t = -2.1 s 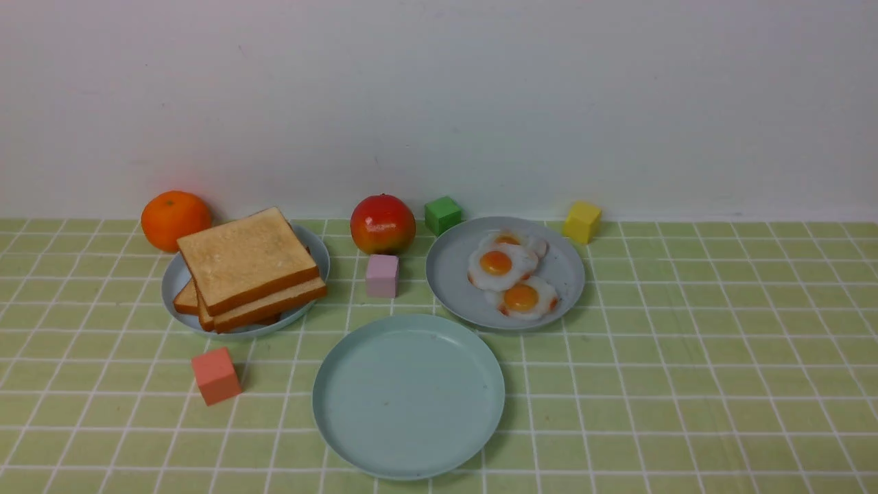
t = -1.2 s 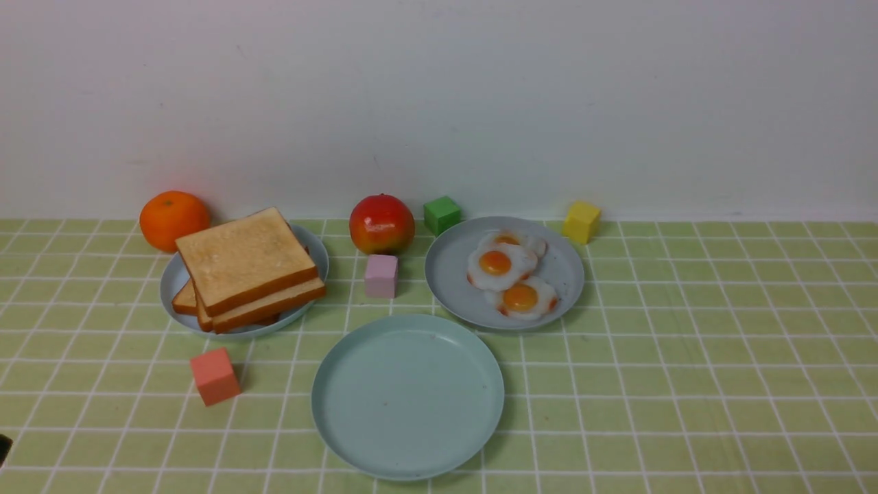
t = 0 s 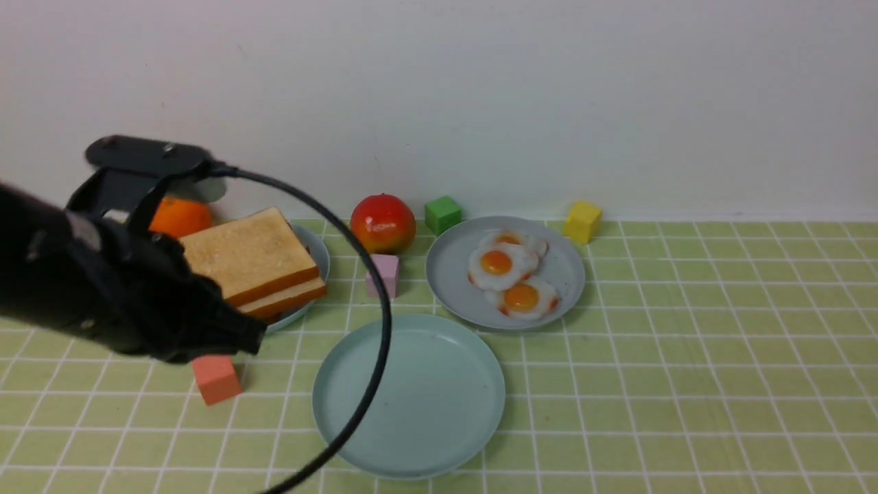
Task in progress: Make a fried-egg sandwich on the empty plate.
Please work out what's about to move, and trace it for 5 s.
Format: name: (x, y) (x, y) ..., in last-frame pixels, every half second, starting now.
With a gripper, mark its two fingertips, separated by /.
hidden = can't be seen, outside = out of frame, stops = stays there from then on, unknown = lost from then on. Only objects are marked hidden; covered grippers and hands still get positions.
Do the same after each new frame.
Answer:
toast slice: (248, 259) (248, 259) (248, 259) (244, 256) (250, 252) (310, 266) (413, 383) (412, 397) stops
robot's left gripper: (226, 346)/(226, 346) (248, 284)/(248, 284) (237, 246)/(257, 267) (231, 268)/(256, 301) (240, 278)/(248, 290) (329, 297)/(335, 305) (410, 407)/(415, 417) (395, 401)/(412, 444) (398, 286)/(403, 291) (255, 395)/(255, 395) (210, 359)/(210, 359)
robot's right gripper: outside outside outside outside outside outside outside outside outside (658, 322)/(684, 318) (546, 253)/(569, 264)

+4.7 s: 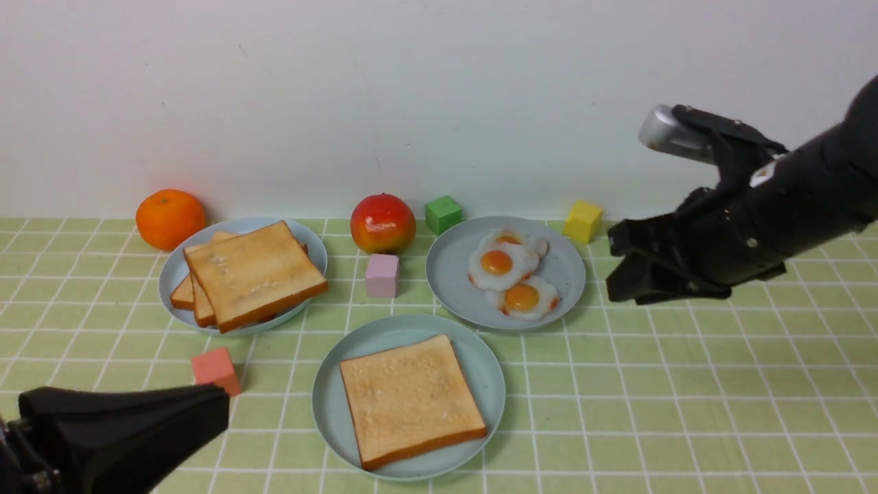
fried egg: (501, 265) (501, 265) (501, 265) (499, 267) (498, 269) (495, 269) (491, 262) (461, 300) (416, 361) (406, 381) (407, 388)
robot's left gripper: (220, 412)/(220, 412) (210, 357)/(210, 357) (210, 356)/(210, 356) (210, 356)/(210, 356) (210, 356)/(210, 356) (210, 356)/(210, 356) (210, 356)/(210, 356) (209, 362)/(209, 362) (206, 381)/(206, 381) (206, 396)/(207, 396) (220, 439)/(221, 440)
robot's right gripper: (608, 291)/(632, 294) (531, 253)/(555, 266) (525, 252)/(549, 267) (517, 253)/(539, 270) (510, 246)/(532, 262) (509, 251)/(530, 267) (521, 250)/(525, 254) (520, 186)/(523, 190) (433, 329)/(439, 332) (424, 351)/(433, 356) (527, 310)/(550, 316)

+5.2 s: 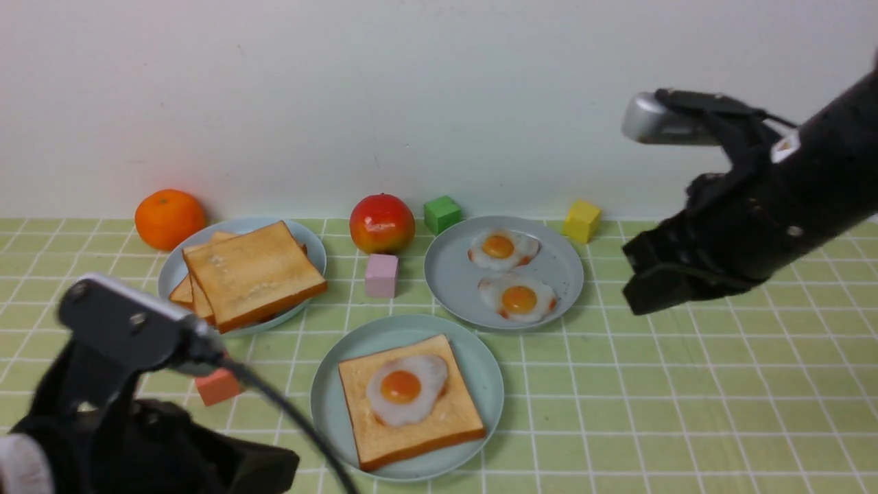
toast slice: (255, 274) (255, 274) (255, 274) (255, 274) (255, 274) (255, 274) (256, 272) (257, 269) (252, 239) (416, 342) (418, 377)
robot's left gripper: (277, 473)/(277, 473) (246, 316)/(246, 316) (234, 278)/(251, 292) (248, 283)/(273, 320) (252, 284)/(269, 313) (253, 281)/(271, 312) (256, 280)/(275, 314) (261, 282)/(274, 307) (258, 244)/(265, 255) (407, 350)/(413, 367) (416, 387)/(419, 403)
robot's right gripper: (631, 297)/(635, 296) outside outside outside outside outside outside outside outside outside outside

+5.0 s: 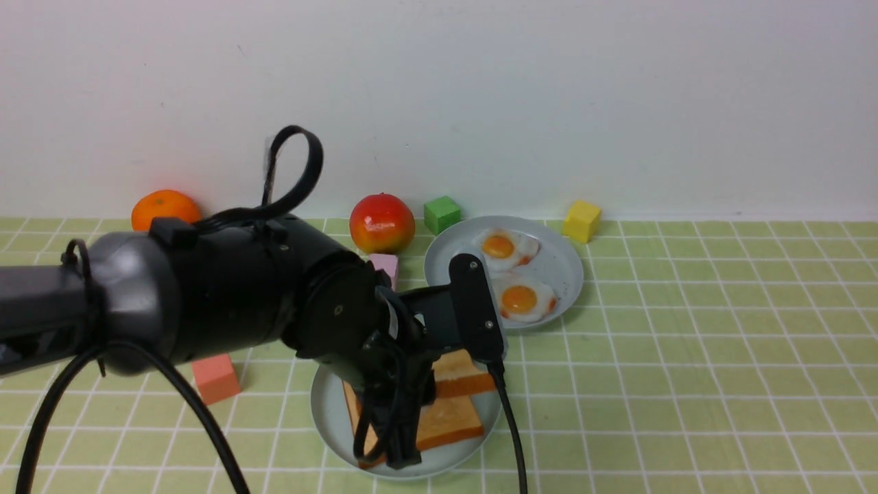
toast slice: (418, 377) (418, 388) stops
robot's left gripper: (416, 387)/(419, 403) (414, 397)/(418, 417) (395, 401)/(405, 455) (423, 279)/(423, 279) (176, 492)/(176, 492) outside outside outside outside outside outside

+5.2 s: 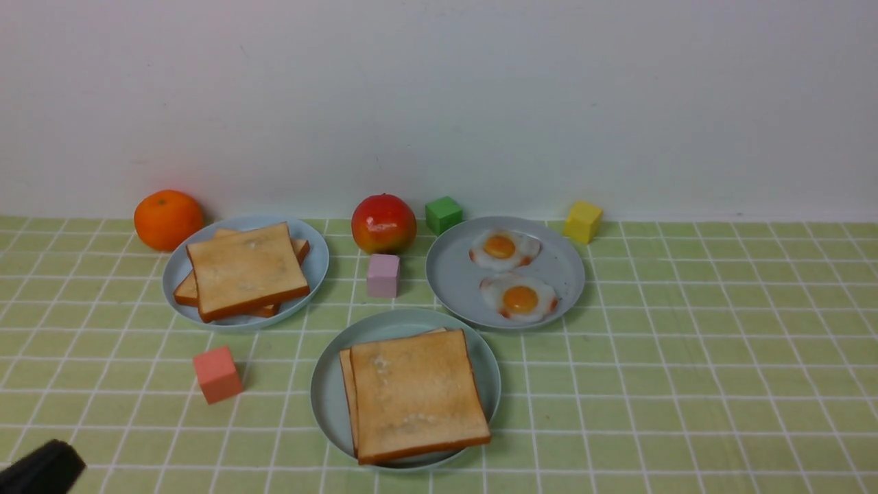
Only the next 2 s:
robot's left gripper: (72, 463)/(72, 463) outside stops

